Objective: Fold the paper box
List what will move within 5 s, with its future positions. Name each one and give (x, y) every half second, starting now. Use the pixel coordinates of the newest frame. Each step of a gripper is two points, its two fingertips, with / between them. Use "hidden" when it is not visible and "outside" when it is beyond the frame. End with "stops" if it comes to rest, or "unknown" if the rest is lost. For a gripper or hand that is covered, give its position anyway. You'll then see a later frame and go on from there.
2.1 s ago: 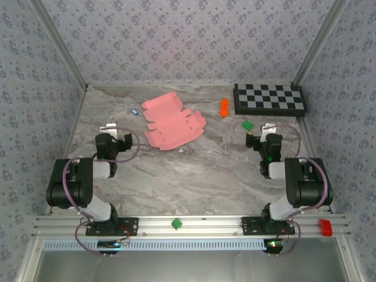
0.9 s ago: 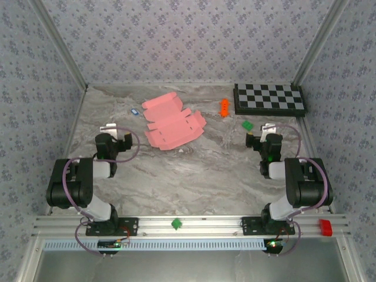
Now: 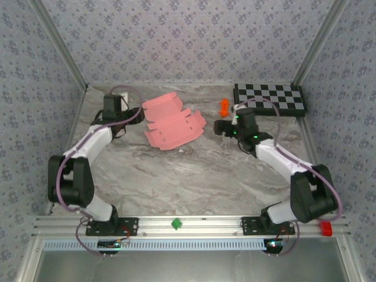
pink paper box: (173, 122) (173, 122) (173, 123) (173, 127) (176, 137) (177, 143) (177, 143) (176, 143) (181, 145) (187, 146) (186, 147)
robot's left gripper: (128, 115)/(140, 113) (154, 109)/(154, 109) (159, 116)/(159, 116) (161, 126)/(161, 126) (167, 148)/(167, 148) (163, 142)/(169, 141) (152, 139)/(153, 139) (151, 148)/(152, 148) (161, 161)/(161, 160) (179, 165)/(181, 165) (178, 151)/(183, 151)
robot's right gripper: (219, 124)/(237, 125) (187, 127)/(191, 127) (182, 136)/(183, 136) (188, 140)/(188, 140) (200, 138)/(200, 138) (199, 134)/(200, 134) (201, 144)/(201, 144) (199, 143)/(199, 143) (197, 134)/(198, 134) (192, 132)/(192, 132) (191, 134)/(191, 134)

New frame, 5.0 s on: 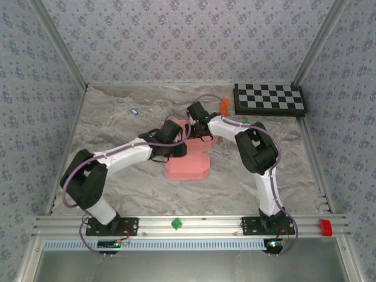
robot's left gripper: (178, 151)/(183, 150) (163, 126)/(172, 125) (162, 125)/(171, 124) (161, 125)/(171, 124) (164, 125)/(172, 124) (167, 124)/(174, 123) (172, 122)/(178, 121) (173, 123)/(178, 122) (165, 123)/(173, 122) (150, 140)/(159, 138) (154, 148)/(161, 145)
robot's right gripper: (191, 134)/(191, 134) (191, 139)/(192, 139) (191, 139)/(191, 139) (191, 139)/(191, 139) (191, 140)/(191, 140) (191, 140)/(191, 140) (190, 140)/(190, 140) (190, 140)/(190, 140) (190, 140)/(191, 140) (191, 140)/(192, 140) (193, 149)/(193, 149)

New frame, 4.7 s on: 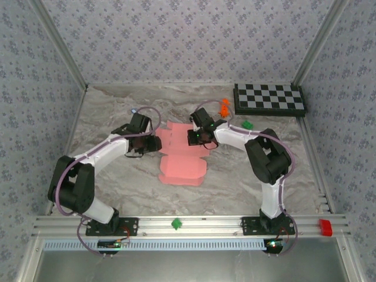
robot's left gripper: (149, 148)/(158, 146) (155, 150)/(163, 148) (159, 150)/(166, 148) (166, 147)/(172, 145) (170, 147)/(176, 146) (161, 140)/(168, 139) (147, 139)/(155, 138) (149, 137)/(156, 136) (156, 134)/(158, 133) (160, 125)/(160, 125) (165, 120)/(165, 120)
robot's right gripper: (191, 140)/(192, 140) (193, 150)/(193, 150) (193, 150)/(193, 150) (193, 150)/(193, 150) (193, 150)/(193, 150) (192, 150)/(193, 150) (192, 151)/(192, 151) (192, 151)/(192, 151) (193, 141)/(194, 141) (204, 120)/(211, 119) (201, 114)/(209, 110)

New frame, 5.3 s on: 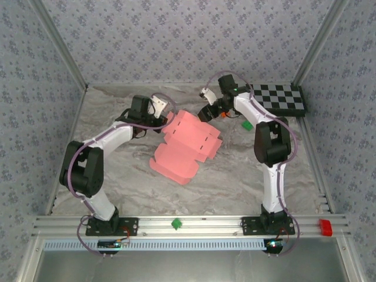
robot's left gripper: (166, 120)/(166, 120) (166, 120)/(166, 120) (166, 119)/(166, 119) (161, 114)/(168, 118) (141, 115)/(150, 116) (139, 124)/(147, 123) (143, 123)/(150, 122) (144, 122)/(151, 120) (154, 126)/(160, 126) (157, 127)/(163, 127) (158, 132)/(164, 132)
robot's right gripper: (199, 118)/(205, 113) (199, 123)/(204, 119) (201, 123)/(202, 122) (202, 121)/(203, 120) (198, 120)/(198, 120) (197, 118)/(197, 118) (193, 119)/(193, 118) (192, 121)/(192, 121) (192, 121)/(192, 121) (192, 121)/(192, 121) (191, 125)/(192, 125)

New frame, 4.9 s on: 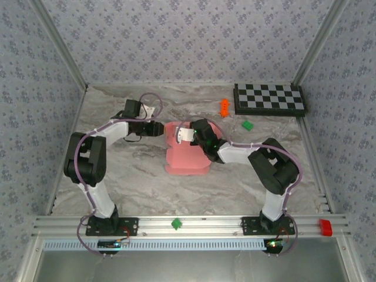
pink paper box: (190, 146) (189, 145) (189, 142) (187, 142) (187, 141) (187, 141) (187, 142) (187, 142) (187, 142) (186, 142) (183, 142)
robot's left gripper: (158, 131)/(163, 131) (161, 134)/(166, 134) (163, 134)/(168, 135) (166, 130)/(171, 132) (167, 129)/(173, 131) (169, 128)/(175, 130) (169, 132)/(174, 133) (169, 131)/(173, 133) (169, 131)/(172, 131) stops

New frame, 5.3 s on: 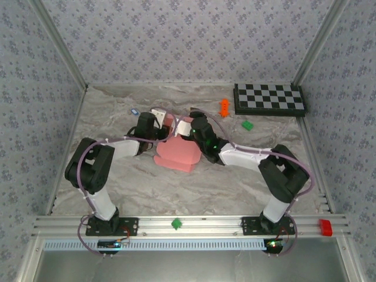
pink paper box: (181, 142) (175, 140) (173, 141) stops
robot's left gripper: (167, 128)/(167, 128) (155, 130)/(155, 130) (152, 134)/(152, 134) (152, 136)/(153, 136) stops
robot's right gripper: (185, 124)/(191, 111) (186, 112)/(199, 100) (195, 113)/(204, 107) (195, 112)/(196, 112) (194, 117)/(195, 117) (190, 120)/(190, 119) (185, 122)/(186, 122) (188, 122)/(189, 122) (198, 124)/(198, 124) (201, 127)/(201, 127) (198, 130)/(198, 130)

